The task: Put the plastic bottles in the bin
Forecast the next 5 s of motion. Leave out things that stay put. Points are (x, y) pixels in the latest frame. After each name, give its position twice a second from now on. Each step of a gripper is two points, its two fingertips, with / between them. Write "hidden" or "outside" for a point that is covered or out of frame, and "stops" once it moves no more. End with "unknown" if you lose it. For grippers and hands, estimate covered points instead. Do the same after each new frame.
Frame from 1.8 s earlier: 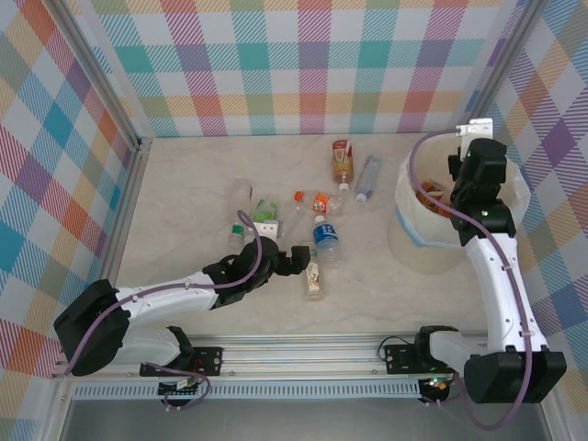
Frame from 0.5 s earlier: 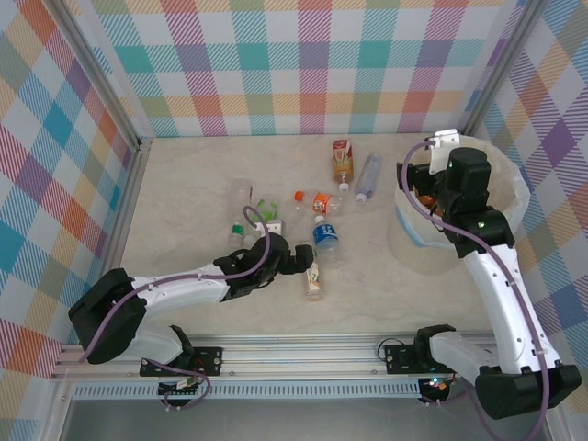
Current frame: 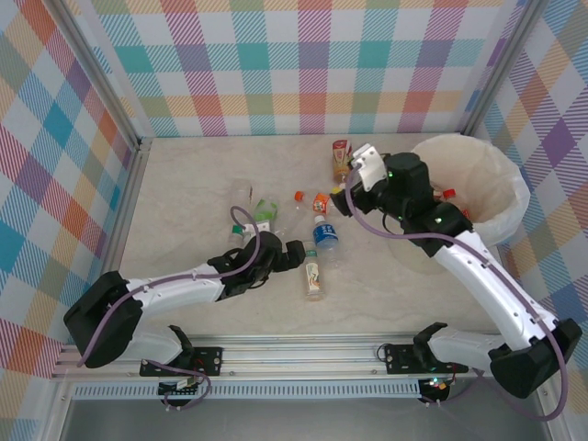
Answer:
blue-label water bottle: (326, 241) (326, 241) (326, 241) (326, 239) (330, 228) (340, 203) (353, 162) (405, 144) (454, 138) (452, 154) hidden
robot's left gripper: (268, 253)/(297, 247) (253, 256)/(281, 246) (242, 256)/(271, 244) (234, 255)/(264, 243) (235, 253)/(264, 241) (237, 254)/(266, 241) (238, 256)/(266, 243) (235, 258)/(263, 244) (234, 258)/(262, 244) (219, 247)/(246, 230) (211, 246)/(238, 229)
robot's right gripper: (336, 188)/(368, 164) (316, 216)/(346, 201) (315, 233)/(342, 229) (318, 238)/(337, 236) (324, 232)/(342, 230) (330, 204)/(348, 201) (342, 167)/(363, 158) (397, 135)/(422, 130) (448, 141)/(473, 144) (440, 161)/(463, 163) (427, 162)/(466, 167)

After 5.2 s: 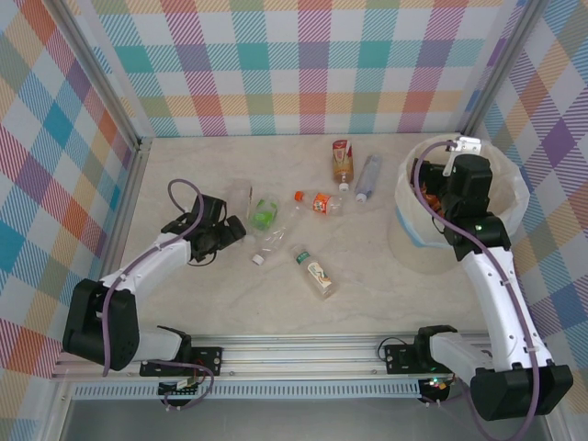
square clear bottle with dark red label: (240, 211) (240, 211) (240, 211) (233, 210) (229, 202) (231, 181) (282, 184) (301, 174) (319, 165) (344, 157) (393, 158)
robot's left gripper: (208, 247)/(236, 231) (207, 249)/(235, 234) (220, 245)/(243, 237) (227, 240)/(240, 237) (225, 233)/(236, 230) (235, 215)/(245, 213) (279, 217)/(288, 219) (285, 215)/(296, 218) (273, 214)/(299, 224) (245, 222)/(274, 227) (233, 228)/(263, 225)
robot's right gripper: (425, 161)/(466, 166) (399, 163)/(437, 157) (386, 169)/(420, 156) (379, 175)/(409, 159) (355, 182)/(381, 166) (339, 173)/(363, 166) (292, 165)/(312, 161) (278, 164)/(296, 164) (286, 164)/(300, 163) (339, 140)/(357, 136) (412, 135)/(436, 134)

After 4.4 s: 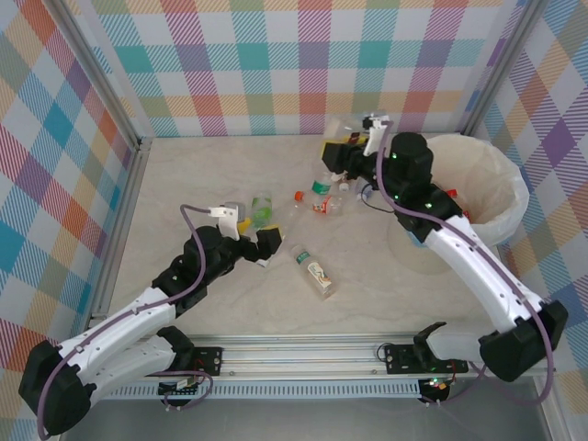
square clear bottle with dark red label: (334, 157) (383, 157) (432, 158) (471, 159) (468, 164) (466, 170) (464, 174) (464, 177) (463, 179) hidden hidden
unlabelled clear bottle with white cap: (280, 233) (280, 233) (280, 233) (280, 233) (280, 233) (280, 233) (281, 232) (284, 231) (284, 228) (282, 222) (281, 217)
bin with white liner: (458, 202) (458, 202) (458, 202) (458, 202) (458, 202) (458, 202) (458, 202) (458, 202) (454, 201) (444, 199) (440, 199)
robot's left gripper: (251, 220)/(278, 227) (236, 224)/(265, 223) (218, 240)/(245, 226) (221, 245)/(246, 229) (229, 253)/(254, 237) (236, 256)/(261, 241) (254, 254)/(279, 249) (271, 258)/(290, 261) (267, 257)/(284, 259) (269, 256)/(278, 257) (270, 249)/(278, 250)
robot's right gripper: (324, 143)/(342, 139) (401, 137)/(424, 135) (457, 132)/(483, 134) (467, 148)/(494, 147) (447, 162)/(486, 156) (422, 155)/(466, 152) (391, 167)/(427, 159) (382, 173)/(413, 162) (368, 177)/(394, 166) (326, 182)/(349, 168) (339, 177)/(370, 168)

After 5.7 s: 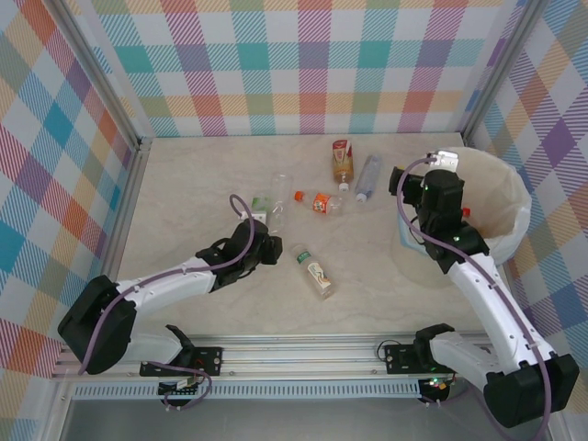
unlabelled clear bottle with white cap: (278, 208) (278, 202) (291, 196) (314, 183) (327, 186) (341, 186) (398, 176) (491, 157) (471, 176) (454, 191) (450, 191)
bin with white liner: (463, 212) (481, 211) stops
robot's left gripper: (269, 242)/(277, 242) (269, 238)/(278, 238) (279, 234)/(287, 235) (302, 219)/(308, 221) (313, 221)/(318, 223) (311, 222)/(322, 226) (273, 215)/(301, 216) (265, 224)/(292, 218) (262, 223)/(288, 216) (260, 224)/(287, 216) (240, 232)/(266, 218)
robot's right gripper: (403, 169)/(442, 176) (432, 168)/(472, 177) (396, 151)/(432, 153) (325, 168)/(345, 171) (317, 161)/(333, 166) (325, 163)/(336, 166) (389, 154)/(411, 155) (476, 136)/(507, 142) (469, 160)/(508, 174) (418, 150)/(460, 152) (315, 200)/(344, 182)

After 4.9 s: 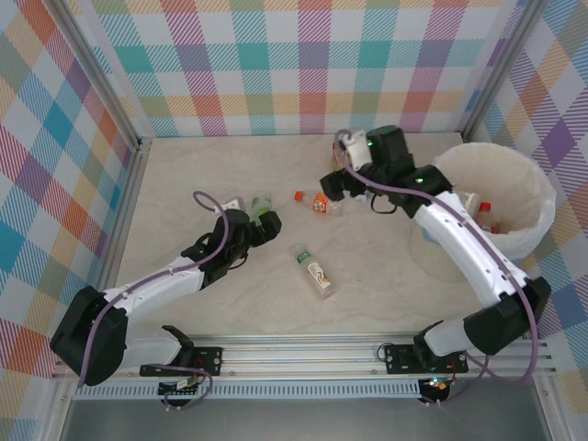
tea bottle with cream label and green neck: (314, 272) (314, 272) (314, 272) (326, 245) (340, 211) (414, 149) (479, 134) (495, 166) hidden hidden hidden
robot's left gripper: (247, 229)/(273, 218) (225, 242)/(250, 224) (226, 243)/(250, 224) (227, 245)/(251, 226) (227, 245)/(251, 226) (229, 244)/(252, 224) (228, 245)/(251, 226) (226, 245)/(249, 225) (233, 235)/(258, 219) (244, 227)/(273, 218) (248, 226)/(267, 223)
robot's right gripper: (327, 180)/(358, 164) (294, 274)/(320, 255) (310, 289)/(329, 278) (313, 268)/(327, 260) (328, 229)/(344, 221) (402, 159)/(424, 153) (462, 145)/(485, 146) (478, 167)/(522, 175) (424, 150)/(462, 152) (369, 161)/(401, 155) (371, 166)/(404, 160)

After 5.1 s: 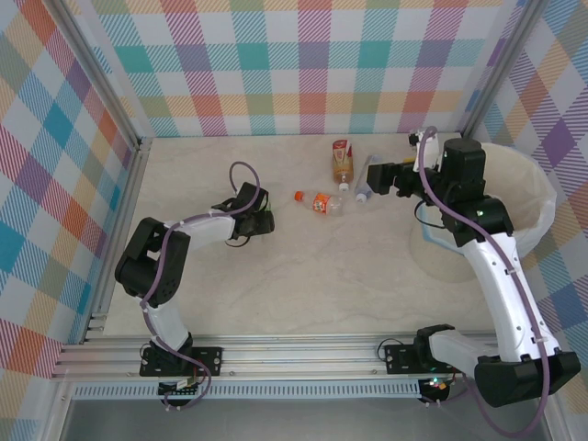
square clear bottle with dark red label: hidden hidden (465, 208) (465, 208) hidden hidden (472, 208) (500, 211) (495, 210) (474, 209) (466, 209)
unlabelled clear bottle with white cap: hidden hidden (451, 194) (451, 194) hidden hidden (458, 195) (484, 198) (480, 198) (458, 197) (450, 198)
green-label bottle: (261, 213) (277, 208) (294, 203) (299, 202) (333, 189) (376, 172) (453, 152) (493, 155) (517, 169) (486, 171) (471, 178)
bin with white liner: (482, 211) (482, 211) (482, 211) (482, 211) (482, 211) (482, 211) (489, 213) (514, 218) (510, 217) (492, 216) (485, 217)
robot's left gripper: (250, 225)/(266, 223) (265, 215)/(279, 213) (289, 214)/(302, 216) (291, 214)/(304, 216) (289, 207)/(313, 210) (256, 207)/(283, 205) (252, 209)/(280, 205) (252, 213)/(280, 208) (249, 215)/(278, 209) (251, 217)/(279, 211) (251, 220)/(279, 213)
robot's right gripper: (370, 167)/(402, 162) (342, 171)/(366, 174) (306, 178)/(328, 184) (294, 183)/(308, 188) (307, 175)/(320, 177) (376, 150)/(394, 149) (459, 131)/(481, 135) (496, 125)/(514, 134) (540, 145)/(565, 158) (477, 147)/(494, 155) (476, 155)/(504, 176)

